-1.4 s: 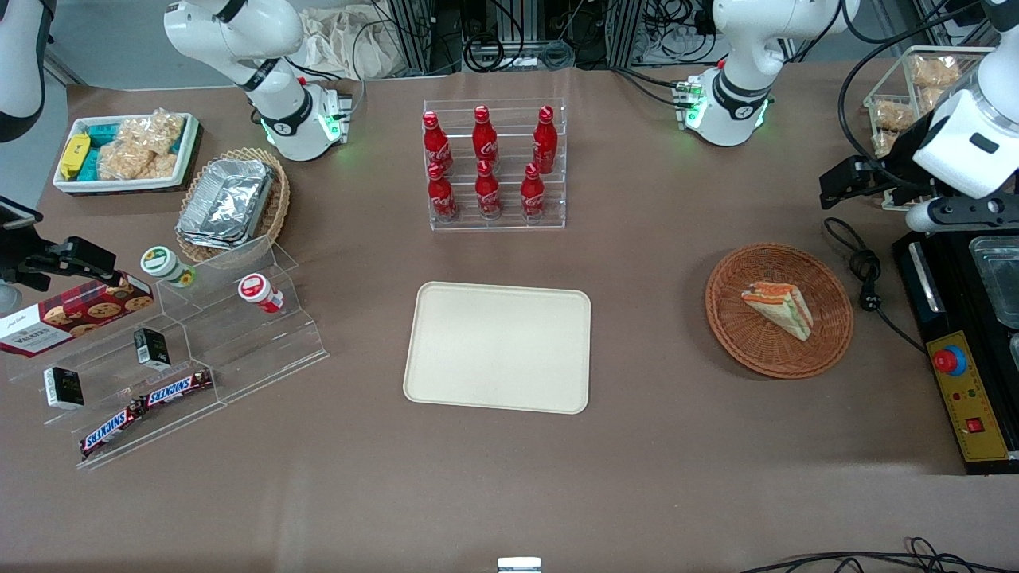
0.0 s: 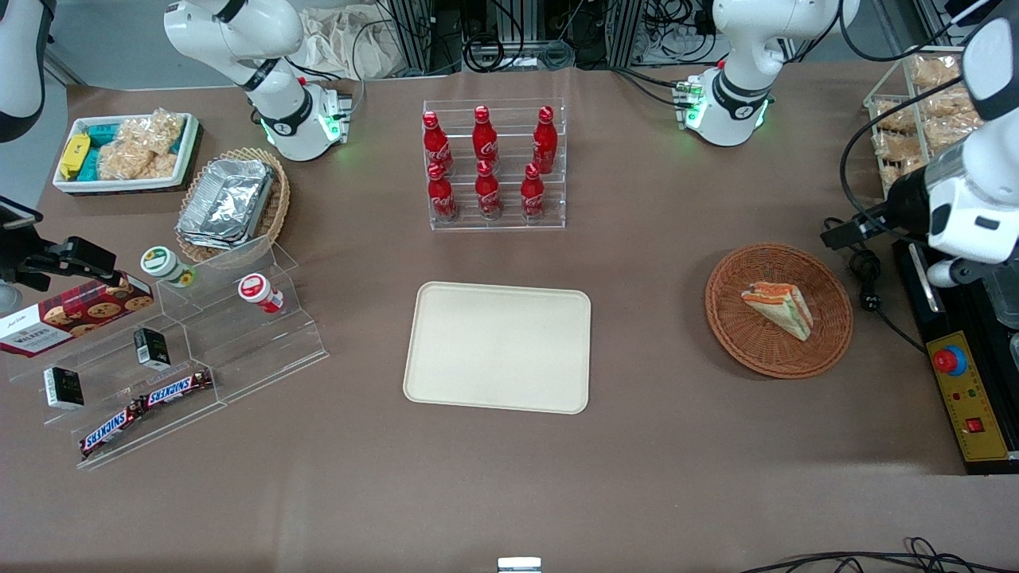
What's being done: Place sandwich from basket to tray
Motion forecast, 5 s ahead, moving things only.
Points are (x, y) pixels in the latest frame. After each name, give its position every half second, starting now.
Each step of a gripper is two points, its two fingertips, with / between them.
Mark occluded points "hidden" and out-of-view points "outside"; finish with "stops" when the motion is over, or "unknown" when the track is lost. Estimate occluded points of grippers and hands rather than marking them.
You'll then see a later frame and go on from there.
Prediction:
triangular sandwich: (780, 307) (780, 307) (780, 307) (780, 307) (780, 307) (780, 307) (780, 307) (780, 307) (789, 303) (763, 296) (707, 304)
gripper: (830, 250)/(879, 225) (807, 274)/(846, 247) (792, 284)/(825, 253) (784, 300)/(811, 266) (774, 314)/(798, 280) (772, 319)/(793, 284) (772, 322)/(791, 288) (773, 315)/(783, 297) (782, 308)/(787, 301) (777, 289)/(783, 284) (661, 287)/(669, 284)

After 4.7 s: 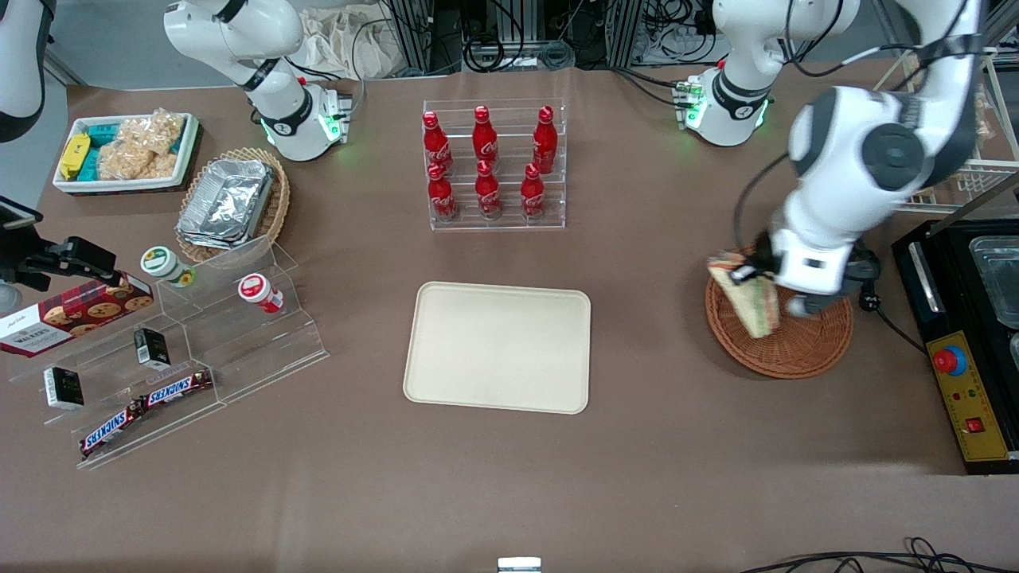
triangular sandwich: (747, 293) (686, 311) (626, 329) (565, 347) stops
gripper: (741, 287)/(748, 282) (626, 295)/(634, 294) (572, 318)/(580, 319) (561, 335)/(569, 336) (551, 336)/(577, 337) (563, 351)/(608, 348) (617, 344)/(666, 332) (685, 308)/(740, 297) (774, 266)/(833, 258) (797, 218)/(857, 208) (796, 205)/(856, 195)

